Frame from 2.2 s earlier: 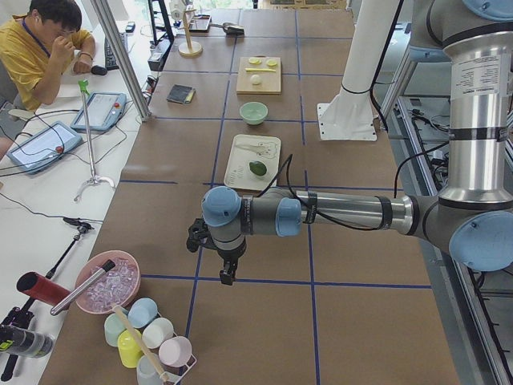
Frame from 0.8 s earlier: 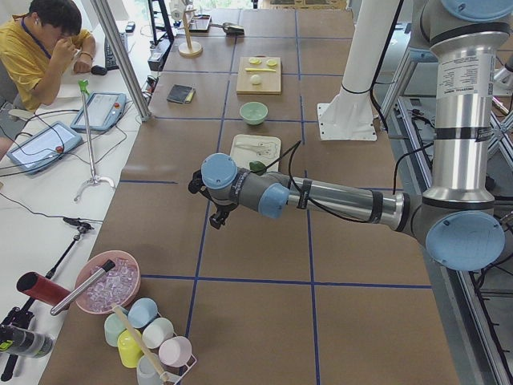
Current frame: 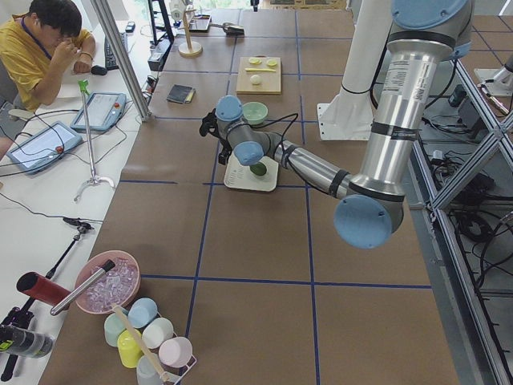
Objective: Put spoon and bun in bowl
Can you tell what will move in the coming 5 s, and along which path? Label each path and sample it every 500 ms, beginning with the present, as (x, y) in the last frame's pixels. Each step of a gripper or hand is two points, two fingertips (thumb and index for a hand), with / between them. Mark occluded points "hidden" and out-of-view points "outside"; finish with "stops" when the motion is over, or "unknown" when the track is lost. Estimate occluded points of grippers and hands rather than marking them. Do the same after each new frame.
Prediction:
white spoon: hidden hidden hidden (252, 147) (253, 144) (252, 126) (249, 111) (248, 110) (247, 110) hidden hidden
hand on the left: (64, 40)/(71, 39) (69, 49)/(75, 49) (74, 57)/(79, 58) (79, 65)/(84, 67) (82, 69)/(88, 72) (83, 70)/(90, 74) (82, 68)/(88, 73) (79, 67)/(85, 70) (76, 66)/(82, 67) stops
robot's left gripper: (229, 157)/(238, 140) (241, 147)/(249, 132) (240, 150)/(246, 139) (241, 152)/(245, 145) (243, 147)/(244, 146) (243, 127)/(243, 125) (242, 105)/(242, 104) (242, 105)/(243, 103) (238, 110)/(244, 99) (228, 122)/(237, 111) (227, 138)/(237, 127)
robot's right gripper: (257, 13)/(254, 8) (257, 16)/(253, 10) (258, 17)/(254, 11) (258, 17)/(255, 12) (258, 17)/(255, 12) (258, 17)/(255, 12) (258, 17)/(255, 12) (258, 17)/(255, 12) (258, 20)/(256, 15) (257, 42)/(257, 37) (258, 71)/(260, 64)

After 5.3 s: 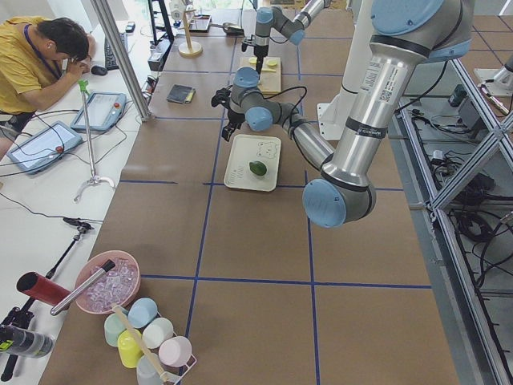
robot's left gripper: (227, 140)/(237, 129) (227, 140)/(238, 129) (227, 139)/(238, 128) (227, 139)/(238, 128) (227, 139)/(238, 127) (225, 145)/(236, 133) (217, 152)/(230, 140) (215, 152)/(229, 140) (215, 154)/(228, 142) (204, 173)/(221, 162) (187, 222)/(208, 203)
robot's right gripper: (258, 81)/(260, 73) (256, 84)/(258, 76) (255, 84)/(257, 77) (255, 83)/(256, 78) (254, 82)/(255, 78) (250, 86)/(252, 82) (251, 101)/(255, 97) (253, 107)/(257, 102) (253, 107)/(258, 99) (249, 83)/(255, 76) (247, 37)/(249, 31)

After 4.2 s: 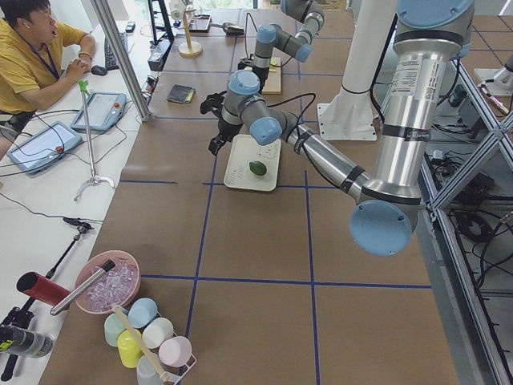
robot's left gripper: (214, 155)/(228, 143) (197, 188)/(215, 175) (186, 233)/(206, 211) (200, 263)/(216, 235) (218, 273)/(228, 244) (229, 275)/(237, 248) (232, 269)/(239, 241) (228, 268)/(235, 241) (221, 263)/(229, 236) stops
robot's right gripper: (252, 103)/(258, 96) (247, 70)/(252, 64) (251, 25)/(251, 19) (261, 8)/(259, 2) (261, 5)/outside (262, 7)/(259, 0) (263, 10)/(261, 4) stops

